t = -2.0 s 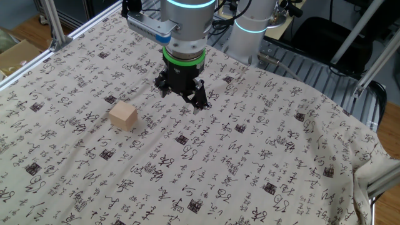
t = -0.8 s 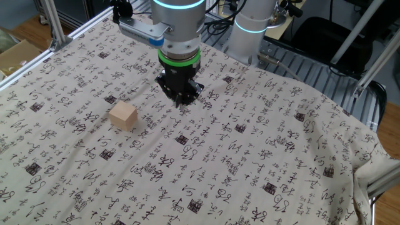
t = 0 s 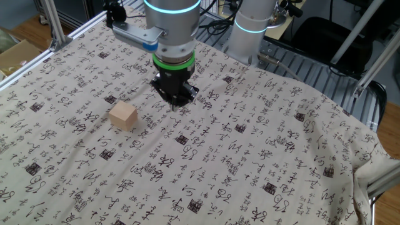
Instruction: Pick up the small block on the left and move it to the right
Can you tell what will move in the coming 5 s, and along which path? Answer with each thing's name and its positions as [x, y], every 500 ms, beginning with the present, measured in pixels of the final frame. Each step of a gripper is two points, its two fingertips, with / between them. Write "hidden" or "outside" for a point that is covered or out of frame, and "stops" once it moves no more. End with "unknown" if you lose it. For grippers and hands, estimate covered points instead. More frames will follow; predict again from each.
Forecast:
gripper: [173, 110]/[173, 110] [164, 111]/[164, 111] [157, 111]/[157, 111] [148, 111]/[148, 111] [143, 110]/[143, 110] stops

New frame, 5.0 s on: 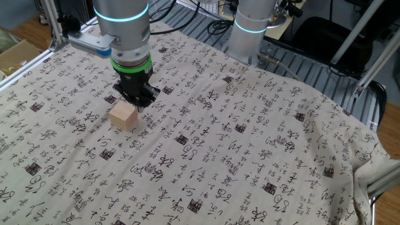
gripper: [140, 111]/[140, 111] [140, 111]/[140, 111] [141, 112]/[141, 112] [136, 113]/[136, 113] [129, 111]/[129, 111] [122, 107]/[122, 107] [119, 107]/[119, 107] [119, 108]/[119, 108] [124, 110]/[117, 107] [131, 112]/[111, 104] [134, 113]/[107, 101]

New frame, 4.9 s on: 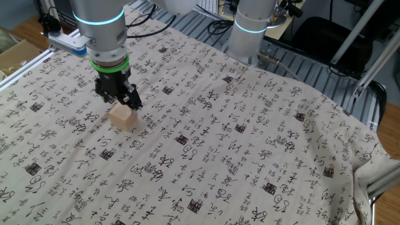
gripper: [131, 113]/[111, 104] [134, 114]/[107, 101] [134, 117]/[107, 104] [133, 119]/[106, 106] [135, 119]/[109, 106] [136, 122]/[110, 108] [136, 123]/[111, 109] [136, 123]/[111, 110] [134, 124]/[113, 112] [131, 122]/[116, 115] [130, 122]/[115, 114]

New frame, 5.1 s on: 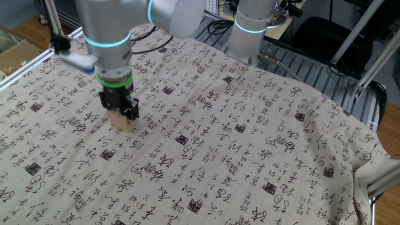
small wooden block: [121, 117] [119, 110] [119, 102] [118, 99] [118, 99] [118, 99] [118, 98] [119, 97] [119, 97] [119, 97] [123, 99]
gripper: [130, 122]/[115, 114] [128, 115]/[113, 108] [128, 109]/[112, 102] [128, 105]/[112, 97] [128, 103]/[113, 96] [129, 103]/[113, 96] [129, 103]/[112, 96] [129, 102]/[112, 96] [129, 102]/[112, 97] [129, 103]/[113, 96] [131, 104]/[116, 96]

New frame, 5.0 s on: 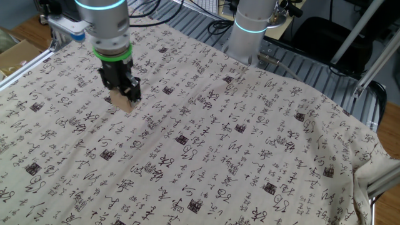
small wooden block: [123, 99] [138, 104] [153, 110] [166, 115] [172, 118] [173, 118] [173, 117] [173, 117] [173, 117] [177, 120] [188, 125]
gripper: [132, 104]/[116, 96] [145, 109]/[130, 99] [160, 116]/[145, 106] [176, 123]/[162, 112] [180, 125]/[166, 114] [180, 124]/[167, 113] [181, 124]/[166, 114] [181, 124]/[166, 114] [181, 124]/[166, 114] [184, 125]/[168, 115] [195, 132]/[179, 122]

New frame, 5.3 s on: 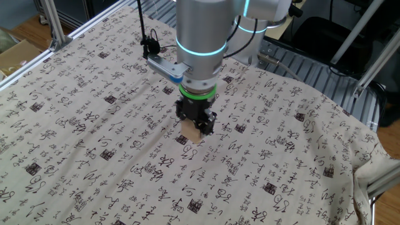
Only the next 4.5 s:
small wooden block: [194, 129] [201, 136] [203, 141] [203, 144] stops
gripper: [204, 137]/[188, 126] [211, 142]/[197, 131] [211, 146]/[196, 136] [210, 151]/[195, 141] [209, 153]/[194, 143] [209, 154]/[195, 143] [212, 155]/[194, 141] [212, 145]/[192, 128] [204, 137]/[188, 124] [187, 129]/[182, 125]

